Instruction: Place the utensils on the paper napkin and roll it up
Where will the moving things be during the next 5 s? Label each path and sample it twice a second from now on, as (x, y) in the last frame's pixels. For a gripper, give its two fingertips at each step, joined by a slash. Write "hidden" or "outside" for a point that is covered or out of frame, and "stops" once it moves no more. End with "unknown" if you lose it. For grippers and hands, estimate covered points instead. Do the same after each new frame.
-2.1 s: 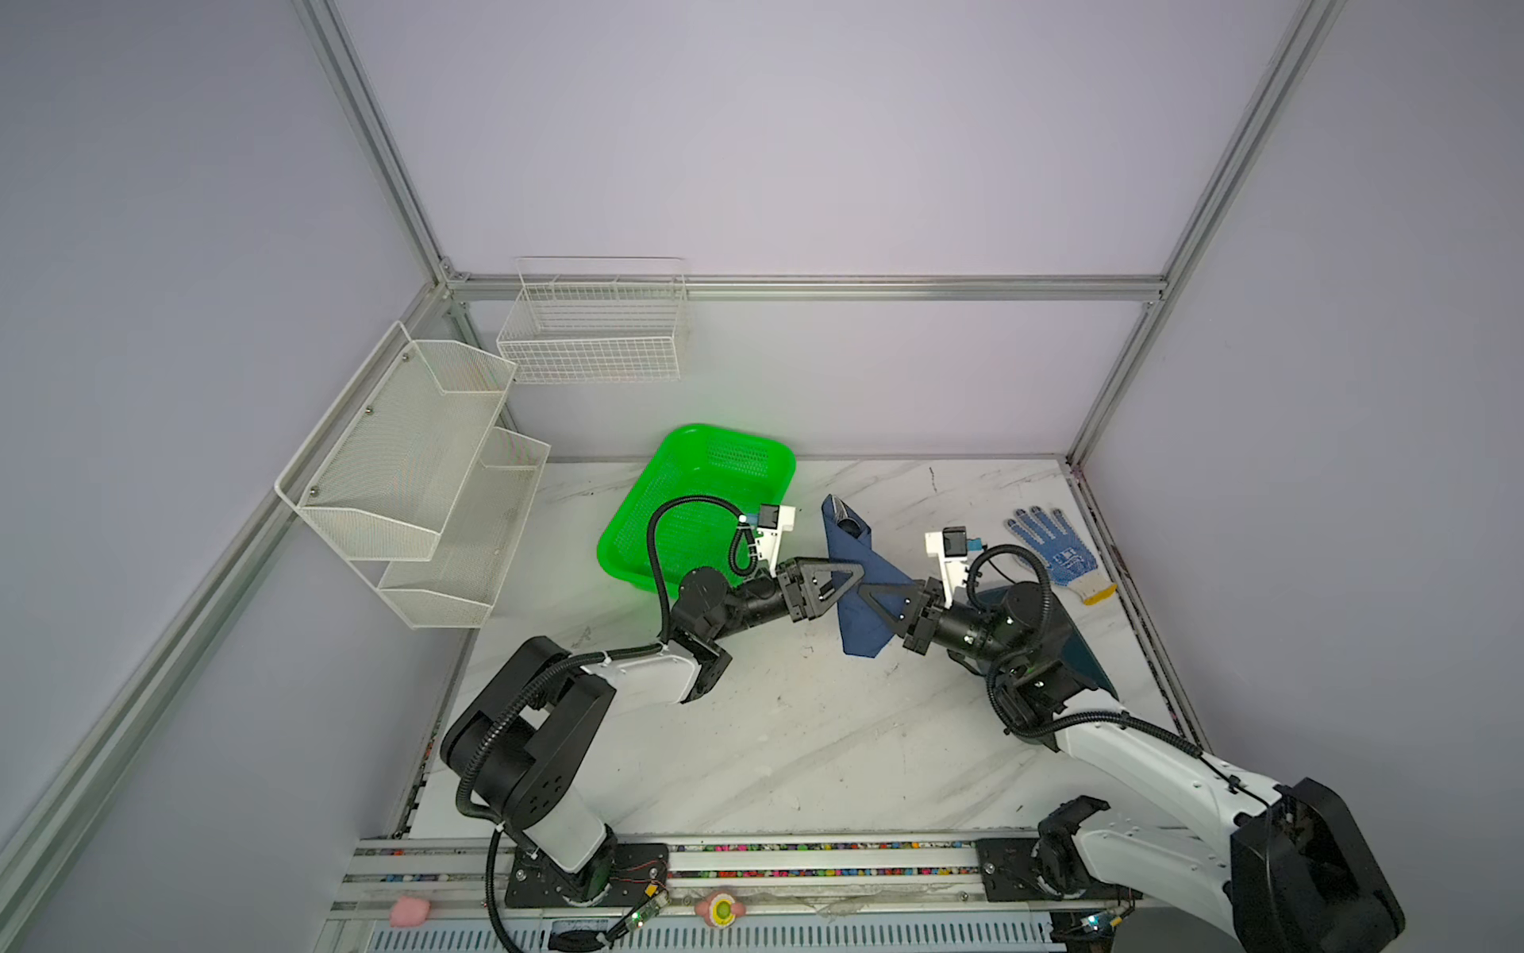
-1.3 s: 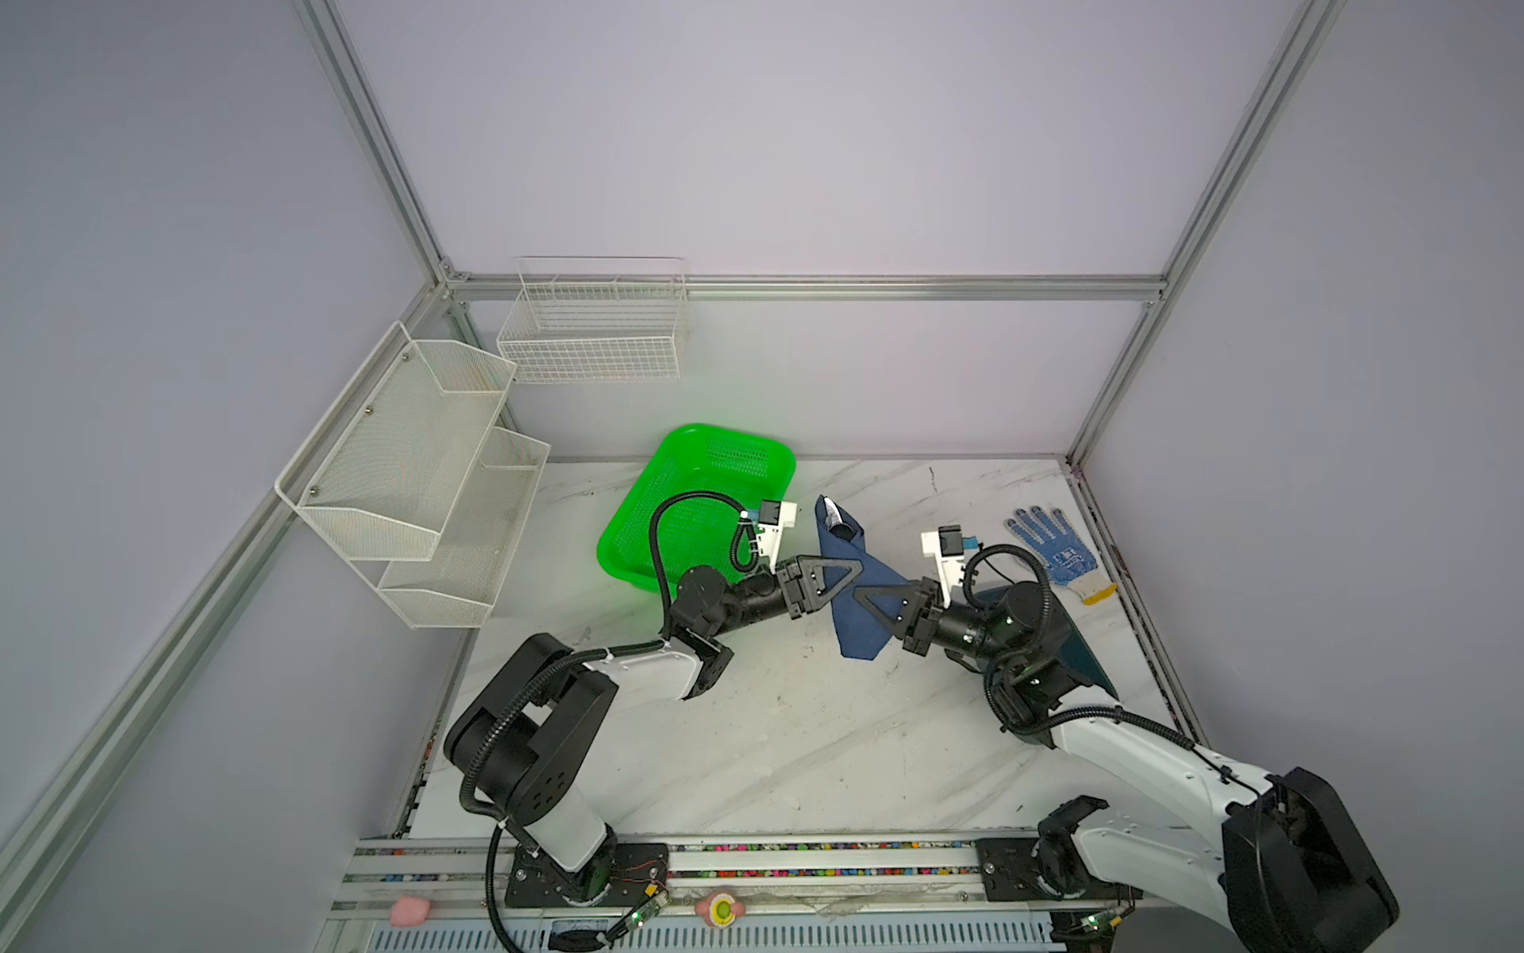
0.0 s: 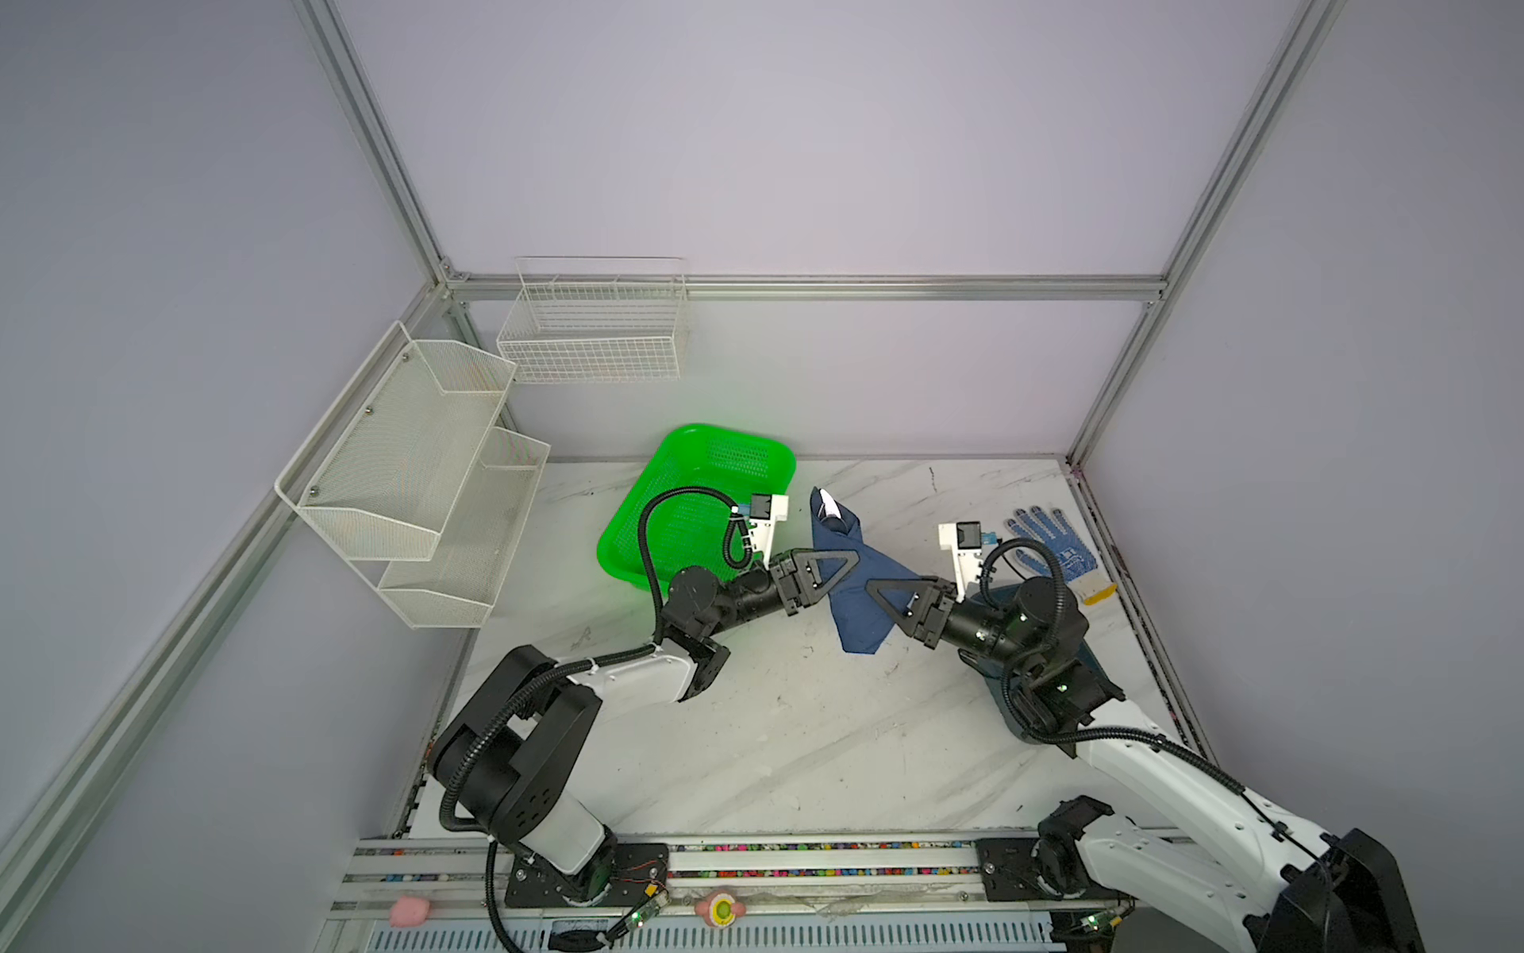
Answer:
robot's right gripper: (869, 584)/(874, 580) (903, 564)/(916, 561) (874, 568)/(881, 564) (860, 580)/(872, 578) (850, 589)/(862, 586) (860, 574)/(865, 573) (878, 562)/(883, 561) (853, 560)/(855, 560) (876, 555)/(882, 555) (858, 586)/(866, 585) (850, 592)/(860, 591)

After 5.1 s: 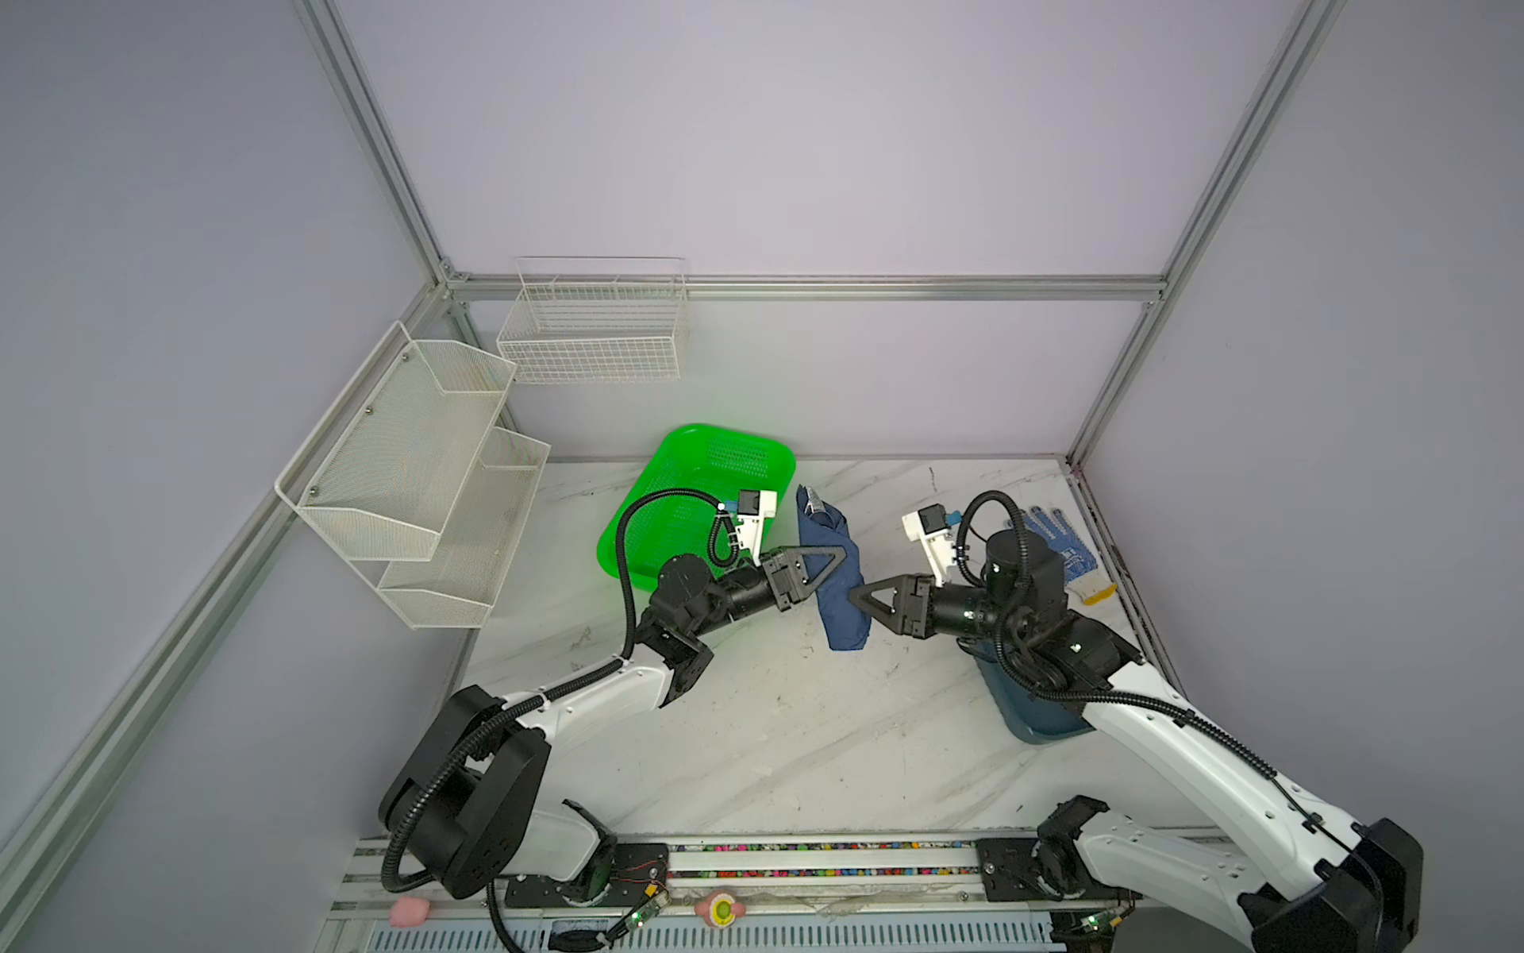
robot's right gripper: (849, 595)/(859, 593) (843, 598)/(852, 596) (832, 603)/(840, 600) (828, 604)/(833, 601) (829, 607)/(830, 606) (834, 605)/(836, 604) stops

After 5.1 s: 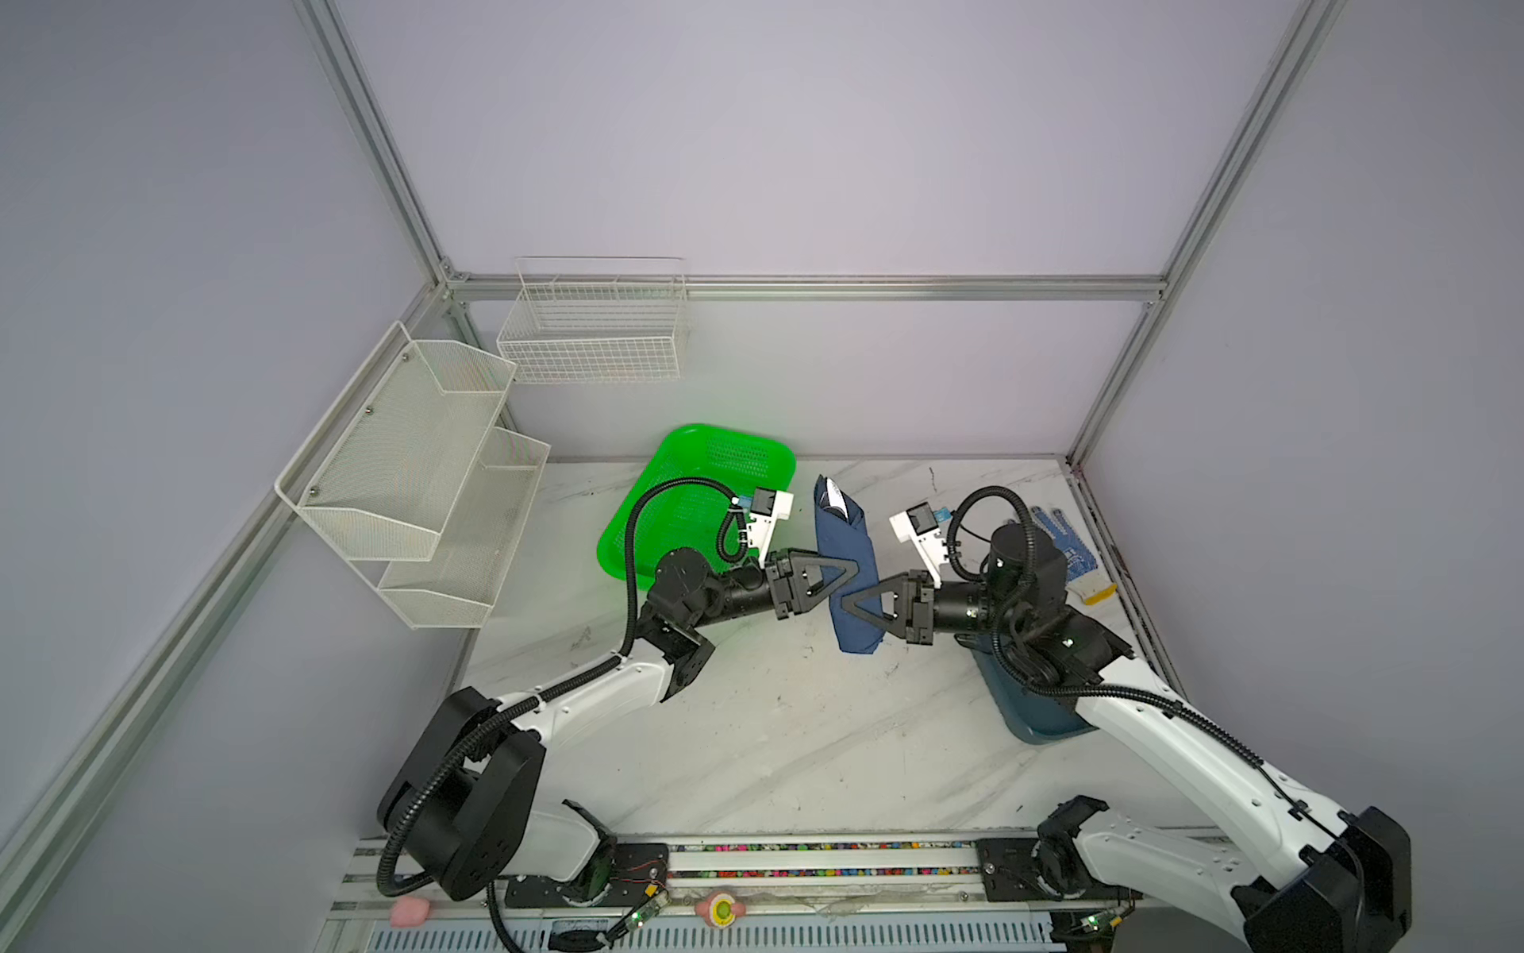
blue napkin roll with utensils: (848, 567) (848, 565) (847, 564) (846, 563) (841, 559) (834, 555) (811, 547) (776, 538) (738, 535) (726, 541) (715, 550)
robot's left gripper: (853, 564)/(856, 568) (854, 563)/(855, 564) (853, 559)/(855, 564) (853, 563)/(857, 570) (855, 566)/(856, 568) (851, 564)/(852, 565) (819, 546)/(820, 548) (786, 539)/(787, 540) (743, 533)/(744, 534) (733, 543)/(734, 545) (729, 551)/(730, 552)
robot's right gripper: (844, 602)/(845, 600) (845, 602)/(847, 597) (848, 600)/(849, 598) (847, 599)/(848, 598) (846, 598)/(847, 595) (863, 589)/(866, 583) (881, 553)/(894, 550) (858, 559)/(874, 563) (809, 567)/(827, 575) (758, 556)/(778, 565) (742, 557)/(768, 566)

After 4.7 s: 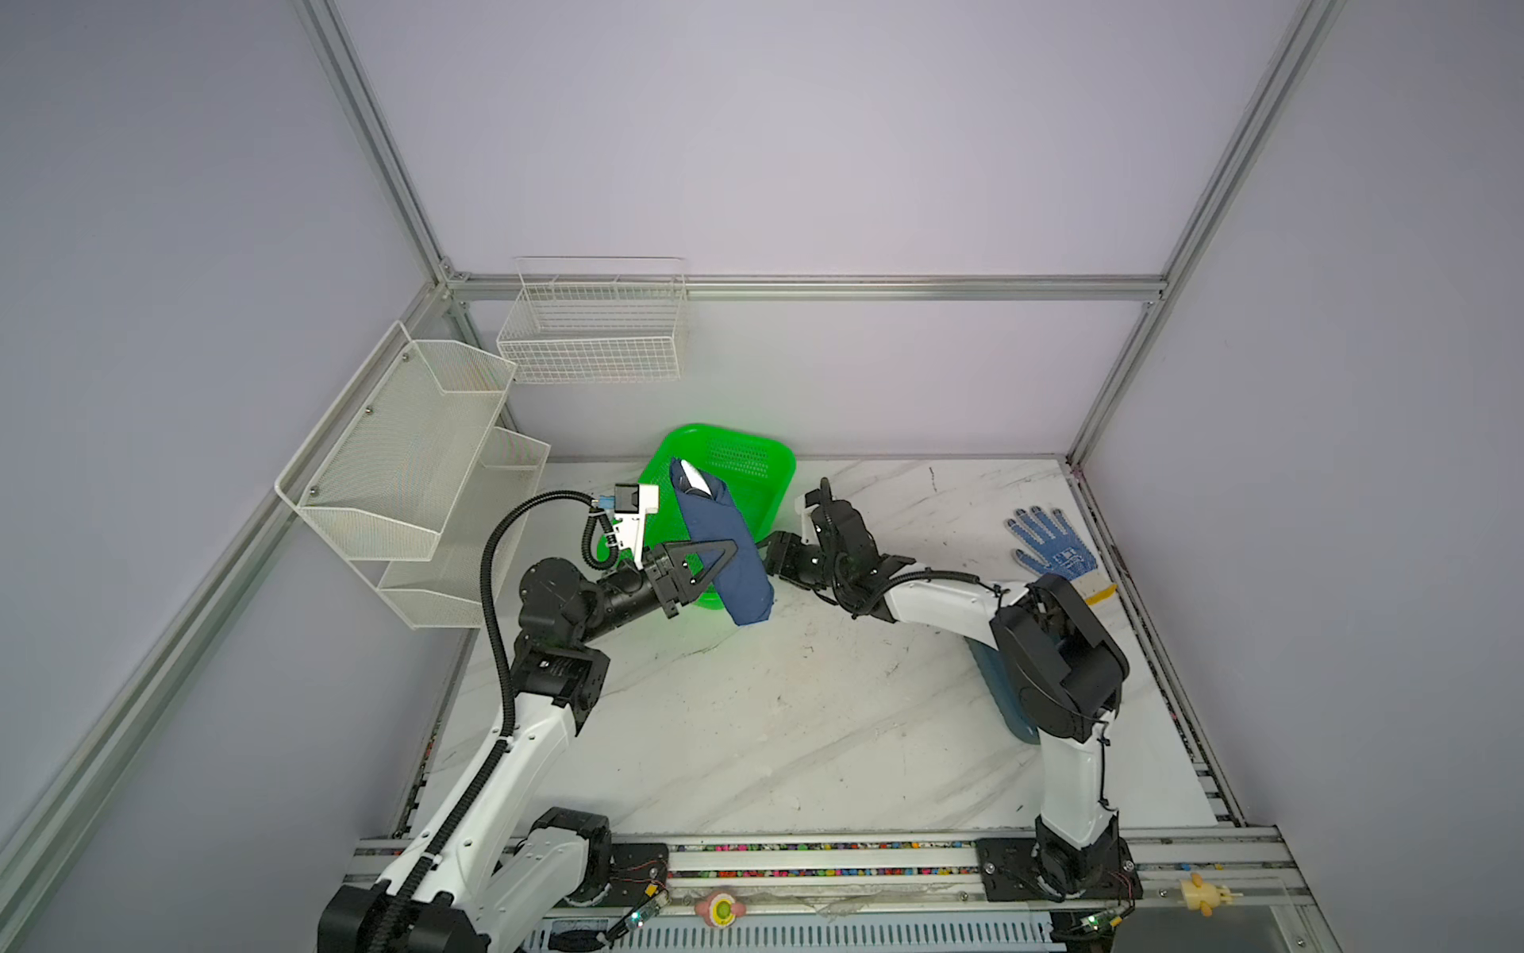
blue napkin roll with utensils: (721, 543) (712, 553) (731, 555) (756, 538) (775, 554) (780, 572) stops
green plastic basket: (698, 515) (710, 522) (738, 550) stops
robot's left gripper: (733, 545)/(734, 546) (723, 556)/(725, 556) (736, 556)/(739, 556) (763, 540)/(766, 539) (784, 556)/(787, 555) (785, 572)/(788, 570) (788, 579)/(794, 576) (784, 576)/(804, 569) (754, 554)/(786, 550) (756, 550)/(782, 546) (767, 547)/(783, 545)
robot's right gripper: (746, 551)/(767, 561) (758, 564)/(785, 572) (807, 588)/(837, 592) (821, 559)/(851, 563) (816, 566)/(845, 571) (814, 577)/(843, 583) stops

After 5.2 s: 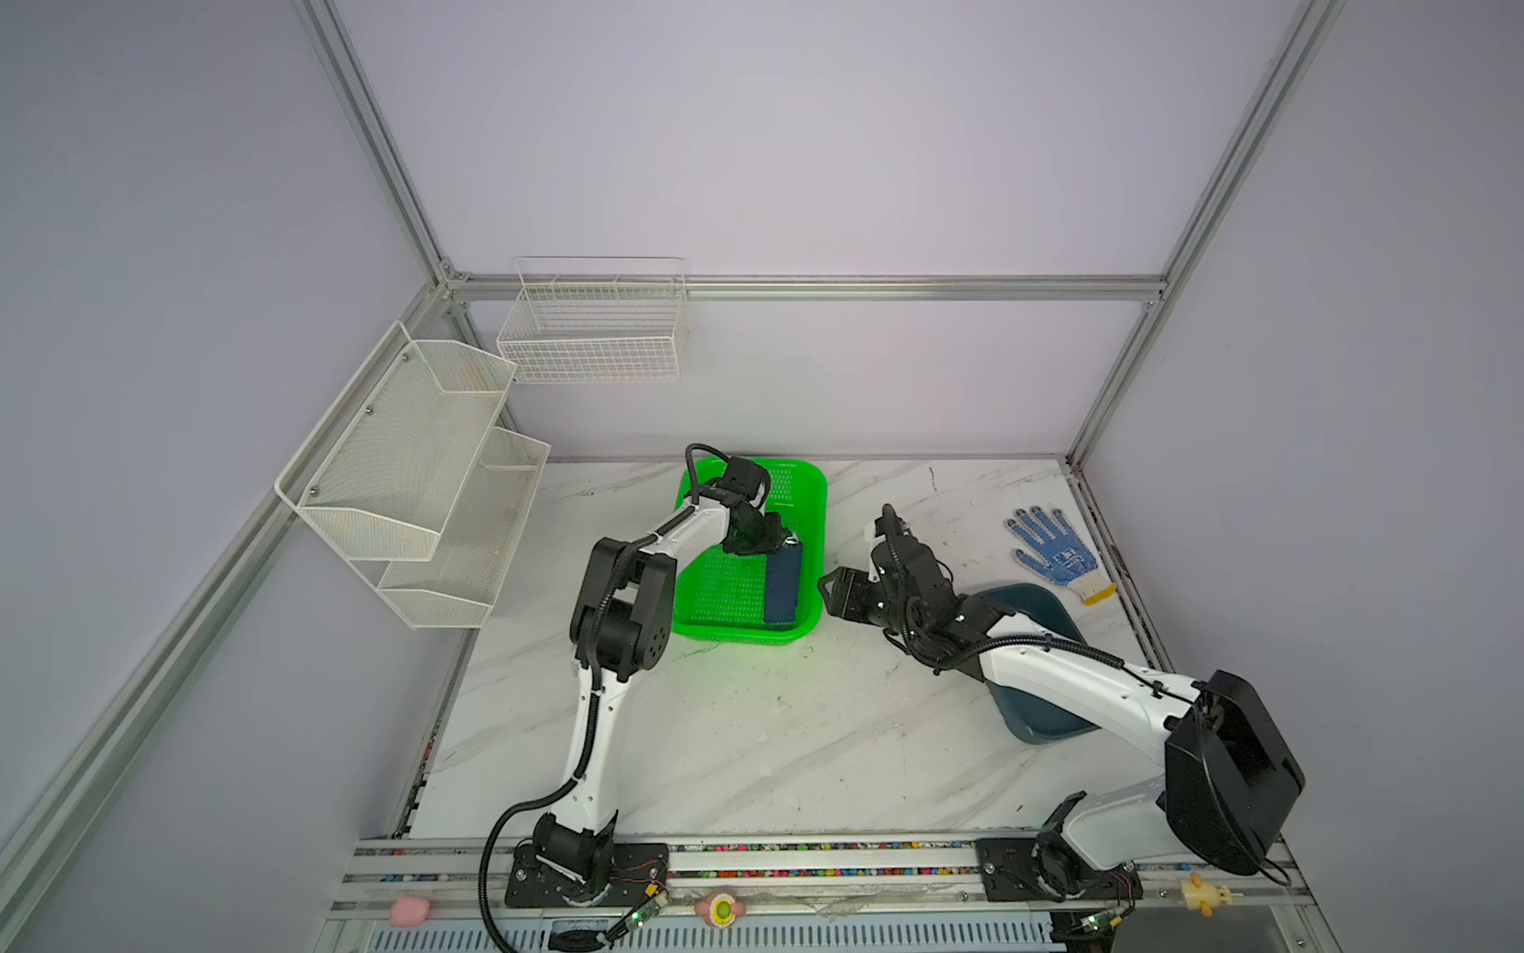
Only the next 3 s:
robot's left gripper: (766, 547)/(780, 545) (760, 530)/(787, 528) (704, 521)/(745, 523) (551, 586)/(618, 570) (549, 599)/(611, 584) (572, 595)/(631, 586) (571, 594)/(629, 584)
robot's right gripper: (818, 583)/(848, 589) (840, 568)/(872, 576) (980, 544)/(1032, 567) (1002, 568)/(1058, 587) (975, 546)/(1031, 555) stops

